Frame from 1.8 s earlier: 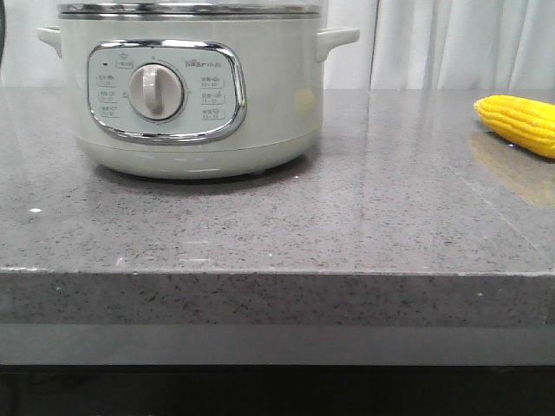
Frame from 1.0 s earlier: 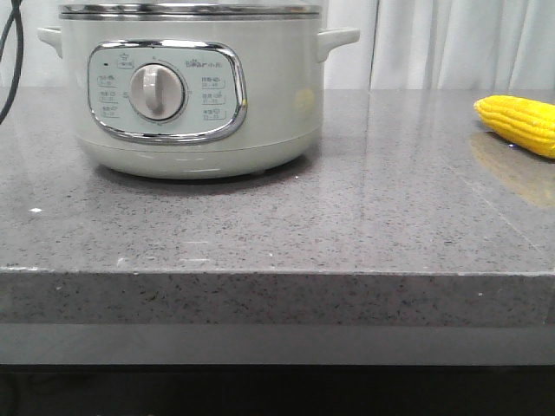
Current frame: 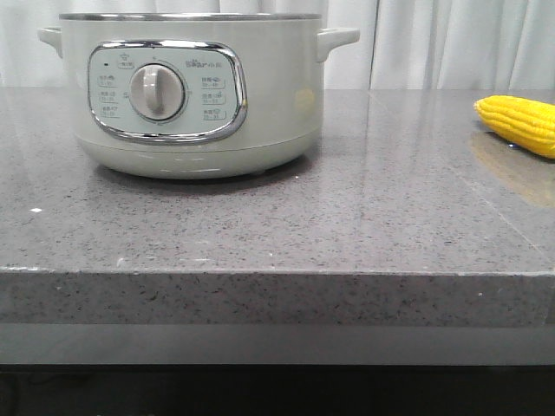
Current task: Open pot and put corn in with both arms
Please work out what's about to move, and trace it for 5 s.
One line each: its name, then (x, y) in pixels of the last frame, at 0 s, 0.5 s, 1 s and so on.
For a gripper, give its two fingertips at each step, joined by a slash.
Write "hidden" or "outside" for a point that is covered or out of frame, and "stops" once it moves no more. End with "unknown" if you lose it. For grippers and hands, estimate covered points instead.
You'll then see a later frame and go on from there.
yellow corn cob: (526, 126) (526, 126) (526, 126) (526, 126) (526, 126) (526, 126) (524, 126) (526, 86) (541, 6) hidden hidden
robot's right gripper: outside outside outside outside (551, 53)/outside (511, 86)/outside (503, 127)/outside (515, 115)/(553, 111) outside outside outside

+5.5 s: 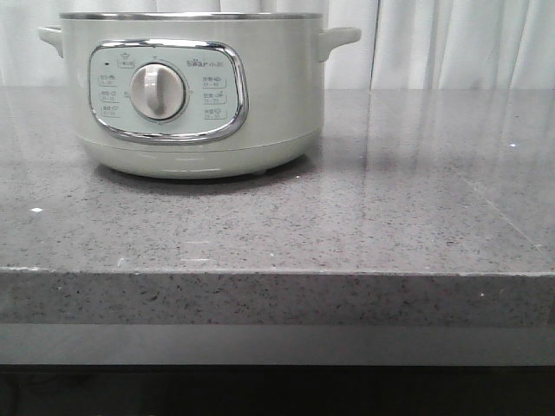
robot's right gripper: outside (217, 16)/(254, 21) outside/(258, 5) outside outside outside outside stops

